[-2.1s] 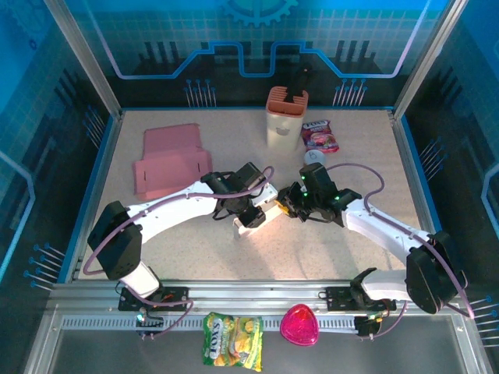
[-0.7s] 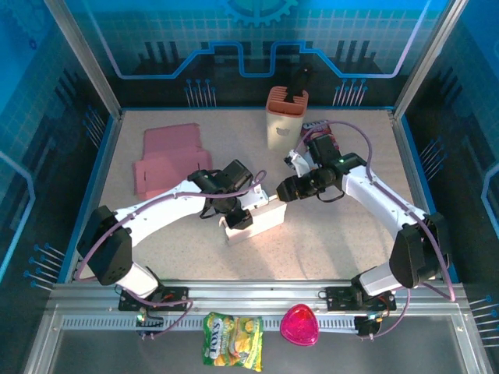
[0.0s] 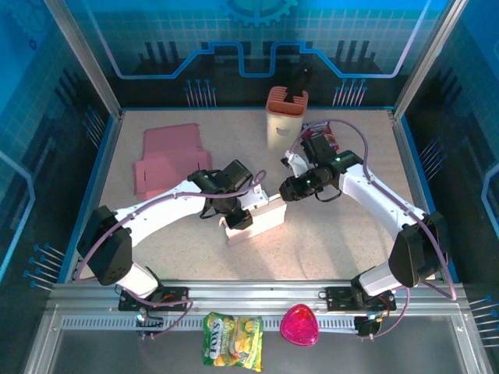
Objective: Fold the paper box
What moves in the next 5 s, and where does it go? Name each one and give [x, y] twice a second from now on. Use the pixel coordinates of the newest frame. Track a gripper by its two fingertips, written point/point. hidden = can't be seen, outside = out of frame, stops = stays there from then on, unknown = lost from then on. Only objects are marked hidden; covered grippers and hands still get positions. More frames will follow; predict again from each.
robot's left gripper: [246, 218]/[248, 224] [246, 218]/[248, 224] [246, 218]/[248, 224] [246, 217]/[249, 222] [245, 216]/[249, 222] [242, 211]/[248, 220] [241, 210]/[248, 220] [234, 203]/[246, 215] [212, 213]/[221, 217] [212, 218]/[220, 220] [216, 217]/[220, 218]

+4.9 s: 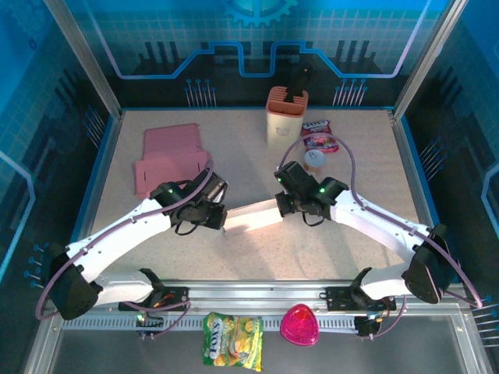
robot's left gripper: [216, 217]/[221, 219] [219, 217]/[220, 217] [221, 217]/[221, 217] [222, 217]/[223, 217] [223, 217]/[223, 217] [223, 218]/[223, 218] stops
robot's right gripper: [286, 200]/[286, 200] [286, 200]/[287, 200] [287, 200]/[287, 199] [287, 200]/[287, 200] [287, 200]/[288, 200] [287, 200]/[288, 200] [287, 200]/[287, 200] [282, 205]/[295, 205] [283, 187]/[292, 201] [285, 199]/[293, 213] [286, 202]/[292, 212]

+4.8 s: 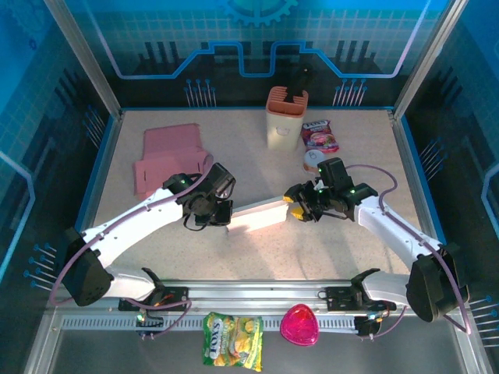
white paper box: [257, 216] [257, 215] [257, 215] [258, 215] [259, 215] [268, 218] [273, 218] [281, 217] [300, 212] [320, 208] [332, 205]
robot's left gripper: [225, 221]/[225, 221] [220, 219]/[229, 218] [221, 214]/[228, 210] [223, 218]/[227, 216] [226, 219]/[228, 218] [235, 221]/[236, 220] [242, 232]/[244, 232] [241, 233]/[251, 229] [256, 230]/[259, 228] [297, 215]/[299, 214] [287, 207]/[294, 203]
robot's right gripper: [285, 199]/[292, 211] [288, 204]/[293, 213] [288, 204]/[293, 213] [288, 205]/[293, 213] [288, 205]/[294, 213] [287, 194]/[297, 212] [294, 203]/[303, 221] [307, 219]/[320, 234] [308, 207]/[322, 220] [318, 196]/[333, 206] [314, 195]/[329, 205]

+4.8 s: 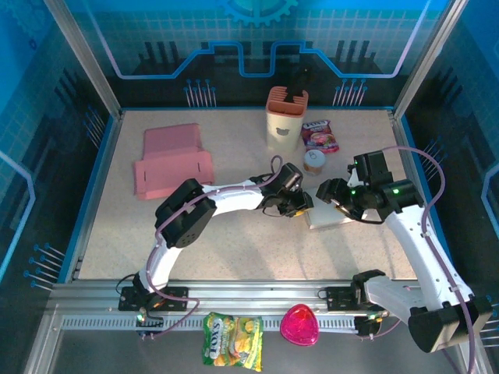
pink cardboard box blank: [172, 162] [183, 168] [195, 174] [206, 180] [214, 183] [221, 185] [229, 188] [231, 189] stops
robot's left gripper: [303, 211]/[310, 208] [222, 176]/[228, 171] [174, 181]/[177, 177] [216, 203]/[217, 202] [242, 197]/[244, 192] [190, 191]/[193, 187] [195, 195]/[197, 191] [199, 201]/[201, 198] [200, 203]/[202, 200] [200, 202]/[203, 198] [204, 201]/[207, 197]
robot's right gripper: [319, 196]/[335, 206] [294, 197]/[309, 205] [279, 199]/[294, 206] [275, 200]/[289, 207] [272, 211]/[285, 221] [252, 210]/[262, 222] [250, 208]/[258, 220] [248, 207]/[256, 219] [253, 207]/[260, 218] stops

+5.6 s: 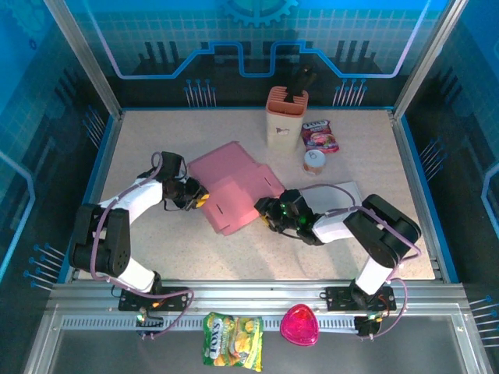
robot's left gripper: [205, 200]/[208, 197] [203, 203]/[207, 197] [198, 189]/[206, 185] [200, 195]/[208, 193] [202, 205]/[210, 202] [197, 201]/[208, 199] [191, 196]/[203, 194] [200, 202]/[209, 200] [209, 211]/[216, 210] [216, 207]/[216, 207] [218, 190]/[218, 190]
robot's right gripper: [256, 206]/[262, 215] [256, 200]/[260, 206] [257, 198]/[262, 204] [260, 198]/[265, 205] [258, 199]/[264, 205] [260, 201]/[266, 207] [258, 202]/[265, 209] [260, 201]/[267, 209] [265, 197]/[271, 204] [265, 196]/[272, 204] [269, 186]/[277, 199]

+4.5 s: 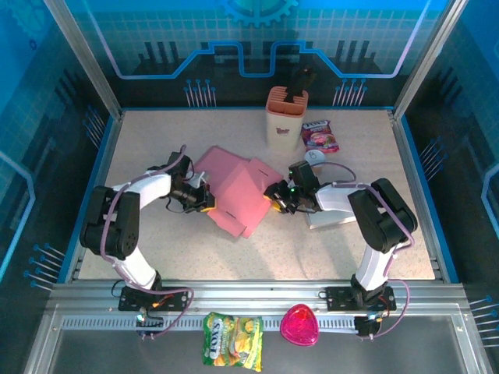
pink cardboard box blank: [237, 191] [238, 183] [239, 178] [239, 176] [236, 174] [246, 169] [249, 181] [246, 188] stops
robot's left gripper: [215, 208]/[216, 208] [218, 190]/[218, 190] [220, 185]/[220, 185] [219, 184]/[219, 184] [213, 188]/[220, 179] [191, 171]/[201, 163] [189, 173]/[199, 167] [192, 193]/[201, 188] [200, 208]/[209, 205] [203, 214]/[210, 211] [210, 217]/[218, 217]
robot's right gripper: [265, 196]/[272, 204] [269, 186]/[277, 199] [265, 181]/[269, 192] [267, 180]/[268, 184] [268, 173]/[268, 173] [261, 151]/[261, 152] [237, 160]/[238, 161] [230, 166]/[230, 167] [231, 171]/[231, 172] stops

